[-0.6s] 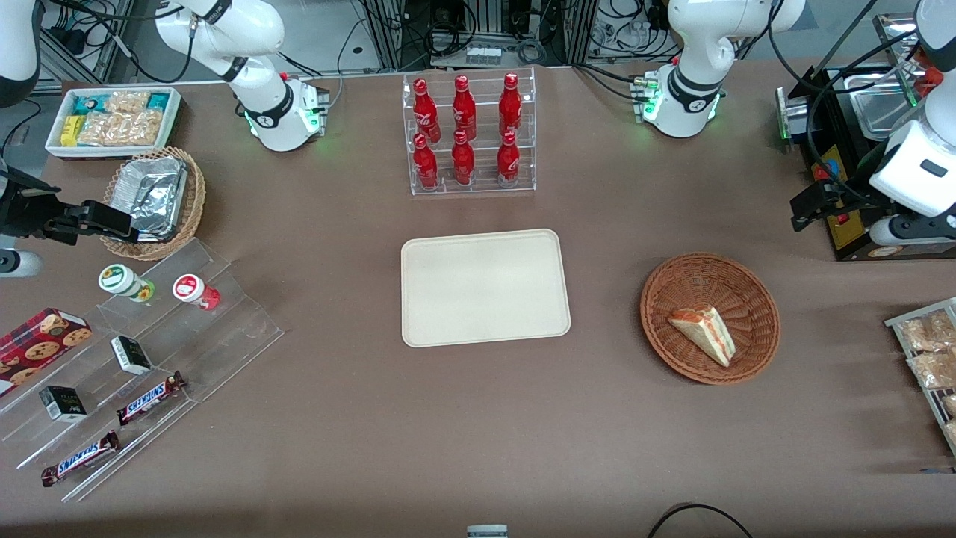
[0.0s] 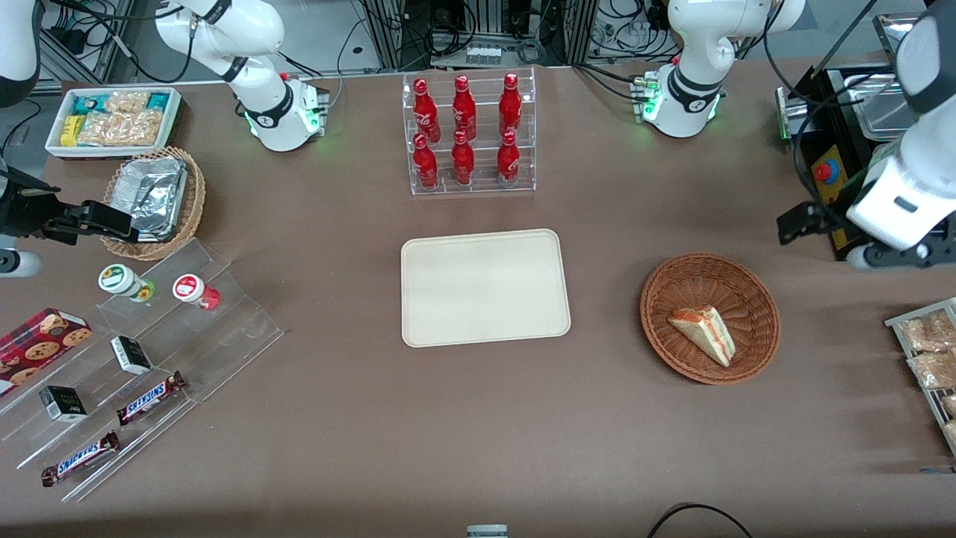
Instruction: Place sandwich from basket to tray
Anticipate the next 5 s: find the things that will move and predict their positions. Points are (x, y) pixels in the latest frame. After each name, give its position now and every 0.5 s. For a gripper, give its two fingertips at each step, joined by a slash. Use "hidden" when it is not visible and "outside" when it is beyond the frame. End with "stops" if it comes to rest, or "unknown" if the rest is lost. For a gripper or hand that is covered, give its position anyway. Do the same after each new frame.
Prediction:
triangular sandwich: (705, 332) (705, 332) (705, 332) (705, 332) (705, 332) (705, 332) (705, 332) (709, 327) (715, 322) (699, 315) (641, 305)
gripper: (784, 239)/(844, 234) (749, 299)/(800, 288) (724, 325)/(764, 307) (711, 328)/(743, 305) (706, 327)/(736, 304) (688, 328)/(717, 305) (687, 331)/(715, 308) (692, 330)/(709, 316) (700, 328)/(707, 323) (700, 294)/(707, 290) (627, 279)/(635, 277)

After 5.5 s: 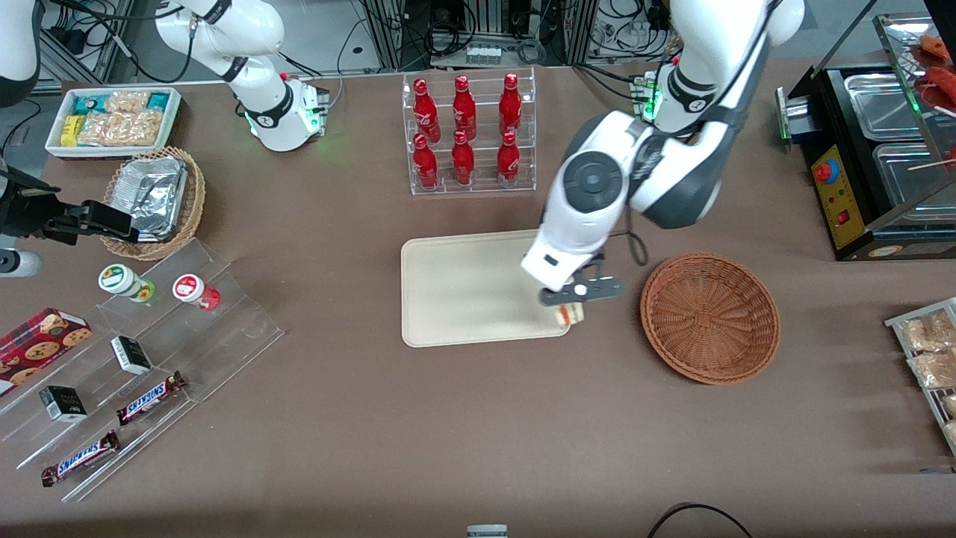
triangular sandwich: (565, 297) (510, 294) (480, 294) stops
gripper: (553, 273)/(561, 272) (490, 278)/(497, 277) (475, 275)/(482, 275) (475, 269)/(486, 269) (467, 259)/(505, 260) (502, 254)/(548, 251) (651, 231)/(707, 230) (725, 219)/(783, 221) (754, 221)/(812, 223) (753, 236)/(812, 239) (764, 241)/(823, 243)

